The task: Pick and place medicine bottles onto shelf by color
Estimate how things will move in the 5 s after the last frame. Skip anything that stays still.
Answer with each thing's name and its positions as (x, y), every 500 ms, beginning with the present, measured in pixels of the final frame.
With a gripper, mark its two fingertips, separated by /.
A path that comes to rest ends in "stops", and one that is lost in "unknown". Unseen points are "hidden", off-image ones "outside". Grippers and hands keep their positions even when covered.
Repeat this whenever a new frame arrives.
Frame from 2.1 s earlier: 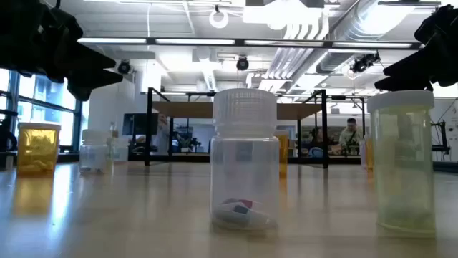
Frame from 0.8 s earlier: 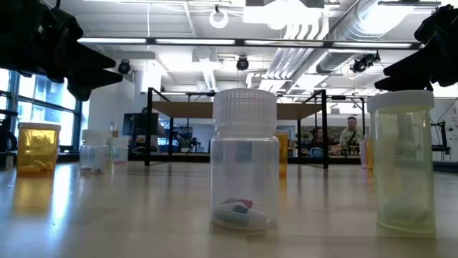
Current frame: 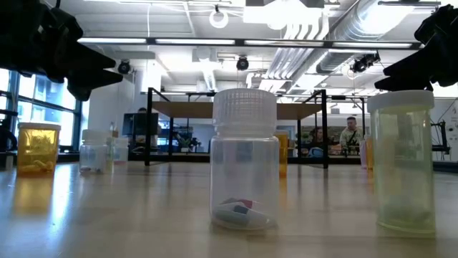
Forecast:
robot's right gripper: (383, 74)/(374, 86) (383, 76)/(374, 84) (383, 75)/(373, 84) (383, 73)/(374, 84) (386, 57)/(371, 77) (377, 10)/(366, 36) (361, 14)/(358, 34) (339, 40)/(338, 58) (314, 72)/(307, 87) (286, 96)/(282, 107) (273, 125)/(271, 131)

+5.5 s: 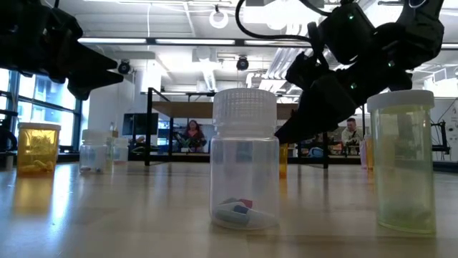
orange pill bottle: (276, 154) (276, 154) (261, 112) (268, 65) (282, 60) (283, 76) (281, 90) (281, 95) stops
robot's right gripper: (269, 143)/(268, 147) (268, 143)/(267, 145) (263, 112)/(262, 116) (266, 51)/(269, 58) (278, 52)/(285, 56) (275, 77)/(283, 81) (273, 96)/(282, 98) (273, 97)/(283, 99) (273, 90)/(285, 93) (277, 64)/(288, 69) (281, 52)/(289, 60)

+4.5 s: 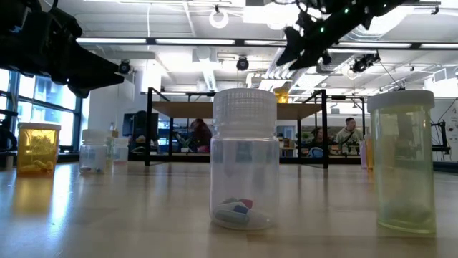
clear white pill bottle: (94, 152) (94, 152) (94, 152) (94, 152) (94, 152) (94, 152) (93, 152) (112, 138) (141, 106) (169, 67) (183, 73)
robot's left gripper: (124, 80)/(119, 71) (124, 81)/(119, 70) (128, 54)/(122, 44) (126, 77)/(115, 67) (118, 113)/(108, 105) (111, 134)/(101, 129) (103, 145)/(96, 142) (108, 141)/(103, 139) (171, 78)/(171, 75) (175, 53)/(179, 53) (185, 67)/(189, 66)
robot's right gripper: (277, 64)/(288, 69) (281, 52)/(289, 60) stops

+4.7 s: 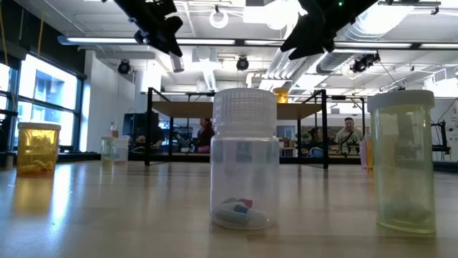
clear white pill bottle: (176, 61) (188, 82) (187, 89) (187, 95) (187, 96) (187, 96) (187, 96) (187, 96) (187, 96) hidden hidden
robot's left gripper: (176, 55)/(181, 56) (187, 78)/(192, 77) (186, 95)/(191, 94) (187, 97)/(192, 96) (184, 98)/(192, 97) (186, 88)/(194, 87) (183, 67)/(190, 63) (190, 79)/(193, 73) (195, 96)/(197, 87) (189, 98)/(195, 95) (188, 99)/(195, 95)
robot's right gripper: (281, 51)/(289, 59) (282, 52)/(290, 60) (284, 55)/(292, 63) (284, 55)/(292, 63) (285, 56)/(292, 64) (285, 56)/(292, 64) (284, 48)/(288, 59) (284, 46)/(282, 60) (254, 78)/(248, 86) (226, 103)/(222, 110) (226, 125)/(222, 127)

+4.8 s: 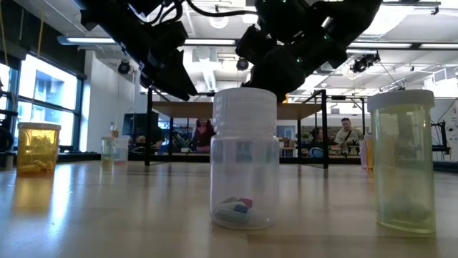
pink pill bottle: hidden hidden hidden hidden hidden (243, 64) (254, 66) hidden hidden hidden hidden
robot's right gripper: (226, 115)/(222, 120) (225, 137)/(222, 138) (223, 144)/(221, 145) (223, 143)/(222, 144) (224, 98)/(224, 100) (240, 56)/(243, 58) (252, 62)/(256, 64) (250, 82)/(255, 84) (246, 92)/(250, 94) stops

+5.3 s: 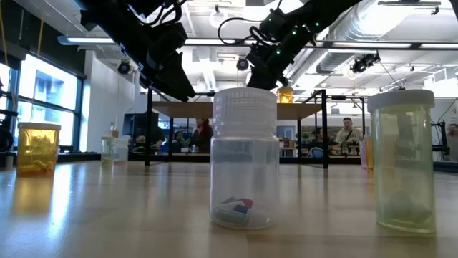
robot's left gripper: (187, 100)/(194, 96) (187, 100)/(194, 96) (188, 100)/(194, 96) (187, 100)/(193, 97) (200, 91)/(202, 84) (219, 92)/(217, 84) (243, 110)/(243, 103) (264, 131)/(264, 128) (267, 140)/(269, 138) (273, 141)/(276, 140) (274, 141)/(275, 140)
robot's right gripper: (246, 93)/(252, 96) (247, 83)/(253, 86) (262, 77)/(265, 81) (288, 75)/(288, 81) (301, 86)/(301, 95) (305, 94)/(304, 103) (303, 88)/(303, 96) (301, 86)/(301, 94) stops

